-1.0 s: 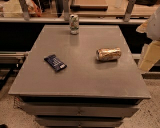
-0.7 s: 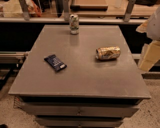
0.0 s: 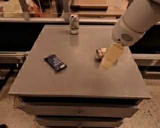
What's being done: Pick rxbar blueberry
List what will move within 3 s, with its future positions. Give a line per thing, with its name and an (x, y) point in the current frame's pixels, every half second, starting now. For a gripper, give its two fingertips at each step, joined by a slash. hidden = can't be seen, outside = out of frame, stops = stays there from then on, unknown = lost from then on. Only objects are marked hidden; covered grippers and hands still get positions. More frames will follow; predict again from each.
robot gripper: (102, 69)/(115, 35) (75, 70)/(92, 38) (60, 71)/(76, 40) (52, 72)/(69, 43) (45, 72)/(62, 46) (48, 70)/(60, 52) (53, 65)/(57, 58)

